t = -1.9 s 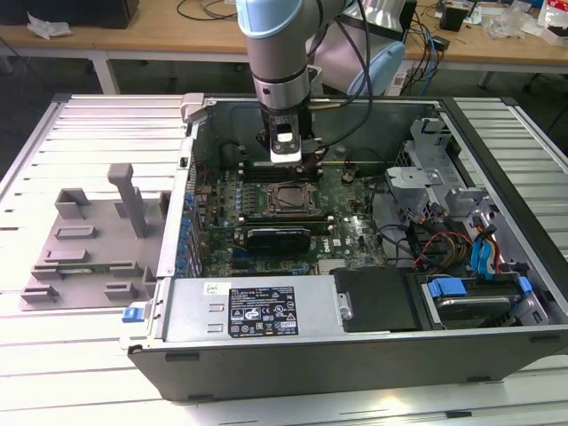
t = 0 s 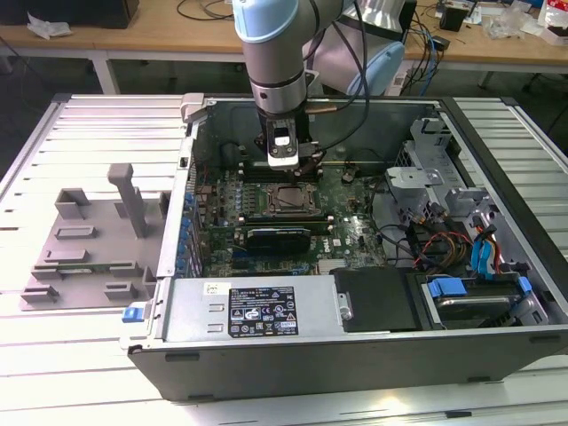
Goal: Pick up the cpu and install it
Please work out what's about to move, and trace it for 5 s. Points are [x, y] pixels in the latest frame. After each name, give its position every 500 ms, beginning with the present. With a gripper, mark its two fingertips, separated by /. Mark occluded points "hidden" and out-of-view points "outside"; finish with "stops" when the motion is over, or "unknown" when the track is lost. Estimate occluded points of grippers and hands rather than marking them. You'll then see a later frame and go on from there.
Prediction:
gripper: [295, 181]/[295, 181] [295, 182]/[295, 182] [298, 182]/[298, 182] [299, 175]/[299, 174] [299, 174]/[299, 174] [298, 179]/[297, 178] [297, 182]/[297, 182] [297, 185]/[297, 185] [297, 191]/[297, 190] [297, 191]/[297, 191] [296, 195]/[295, 195]

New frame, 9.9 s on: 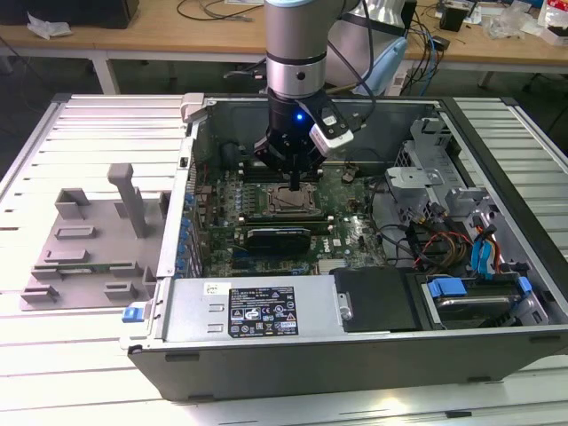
gripper: [294, 188]/[294, 188] [295, 183]/[295, 183] [295, 181]/[295, 181] [295, 181]/[295, 181] [295, 182]/[295, 182] [295, 185]/[295, 185] [295, 193]/[295, 193] [296, 195]/[295, 195] [296, 201]/[295, 201] [286, 204]/[286, 204] [283, 206]/[283, 206]

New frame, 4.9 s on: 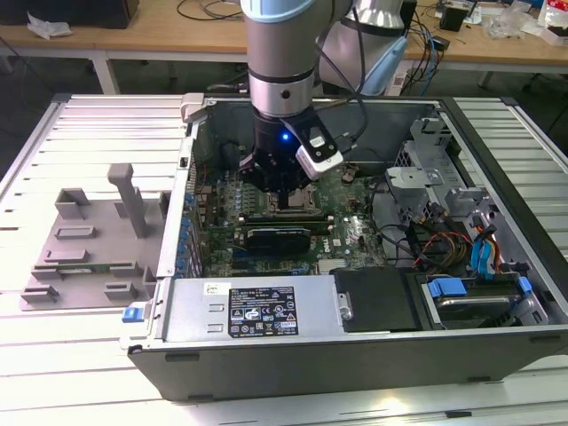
gripper: [284, 206]/[284, 206] [279, 209]/[279, 209] [279, 211]/[278, 211] [276, 212]/[276, 213] stops

